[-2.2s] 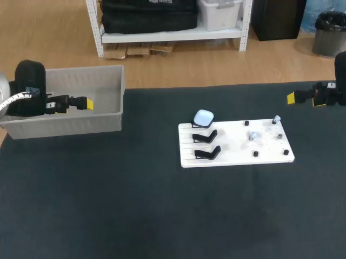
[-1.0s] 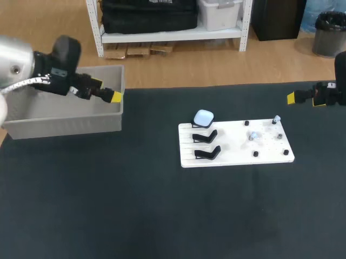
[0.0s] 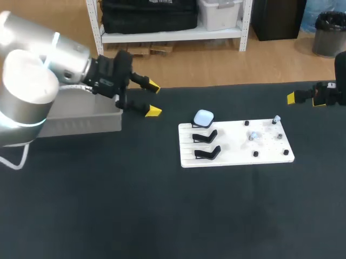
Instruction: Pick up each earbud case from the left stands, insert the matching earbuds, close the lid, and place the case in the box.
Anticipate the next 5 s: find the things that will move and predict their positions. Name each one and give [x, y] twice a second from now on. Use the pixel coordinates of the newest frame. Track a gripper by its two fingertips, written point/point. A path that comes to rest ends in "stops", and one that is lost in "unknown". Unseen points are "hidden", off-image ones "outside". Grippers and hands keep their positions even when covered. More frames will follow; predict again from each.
light blue earbud case: [203, 118] [203, 118] [203, 118] [203, 118] [203, 118] [203, 118] [203, 118] [203, 116] [203, 112] [199, 101] [197, 101]
robot's left gripper: [158, 90]/[159, 112] [172, 106]/[171, 121] [180, 110]/[179, 122] [189, 114]/[188, 123] [194, 115]/[194, 124] [197, 115]/[197, 123] [200, 116]/[200, 123] [202, 118]/[202, 123] [201, 111]/[200, 116] [198, 98]/[197, 104] [196, 101]/[196, 107]

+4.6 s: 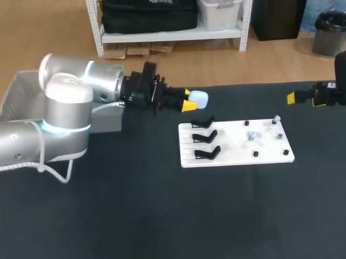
light blue earbud case: [198, 100] [197, 101] [200, 102] [203, 106] [206, 108] stops
robot's left gripper: [197, 99]/[196, 105] [196, 101]/[196, 107] [197, 101]/[198, 107] [202, 106]/[202, 112] [205, 108]/[205, 114] stops
robot's right gripper: [290, 102]/[313, 104] [290, 102]/[313, 104] [290, 102]/[313, 104] [272, 109]/[294, 106] [248, 117]/[270, 111] [227, 119]/[249, 111] [217, 119]/[239, 111] [211, 118]/[234, 110] [211, 116]/[235, 110] [211, 116]/[235, 109] [212, 106]/[236, 100]

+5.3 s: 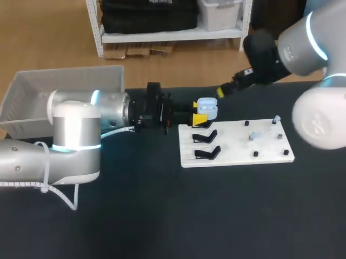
robot's right gripper: [221, 95]/[244, 86] [264, 110]/[288, 95] [266, 121]/[291, 107] [272, 122]/[285, 115] [274, 123]/[286, 117] [273, 124]/[284, 119] [276, 123]/[281, 121] [278, 117]/[283, 115] [271, 106]/[276, 104] [237, 107]/[243, 104] [235, 108]/[241, 105]

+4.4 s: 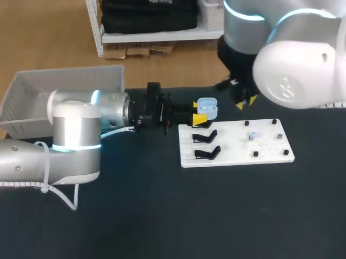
light blue earbud: hidden hidden hidden [230, 101] [227, 105] [226, 100] [222, 100] [220, 102] [217, 104] [215, 105] [214, 106]
robot's right gripper: [243, 106]/[248, 104] [236, 108]/[242, 106] [226, 106]/[233, 105] [229, 104]/[235, 104] [224, 107]/[230, 109] [224, 102]/[230, 103] [221, 101]/[227, 102] [215, 103]/[221, 105] [216, 106]/[222, 107] [215, 108]/[220, 109] [213, 108]/[219, 109]

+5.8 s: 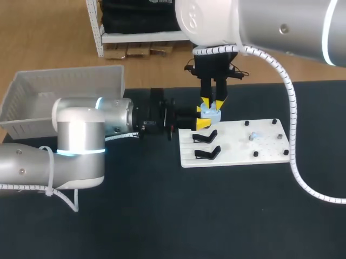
robot's right gripper: [213, 109]/[218, 110] [214, 108]/[220, 109] [214, 111]/[220, 112] [213, 112]/[220, 113] [216, 105]/[228, 107] [240, 111]/[255, 112] [248, 121]/[263, 124] [250, 134]/[264, 137] [252, 135]/[265, 138] [250, 137]/[262, 140] [250, 137]/[260, 140]

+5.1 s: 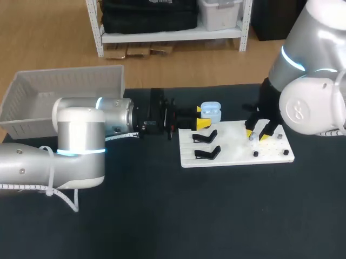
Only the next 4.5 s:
light blue earbud: [254, 135] [255, 133] [257, 130] [258, 119] [250, 97] [224, 97] [218, 98] [211, 101] [210, 102] [209, 106]
robot's right gripper: [250, 137]/[260, 140] [252, 138]/[259, 140] [253, 137]/[258, 139] [258, 124]/[264, 125] [249, 100]/[255, 101] [220, 101]/[226, 100] [216, 101]/[223, 100] [208, 105]/[213, 103] [208, 105]/[213, 103] [205, 109]/[211, 107]

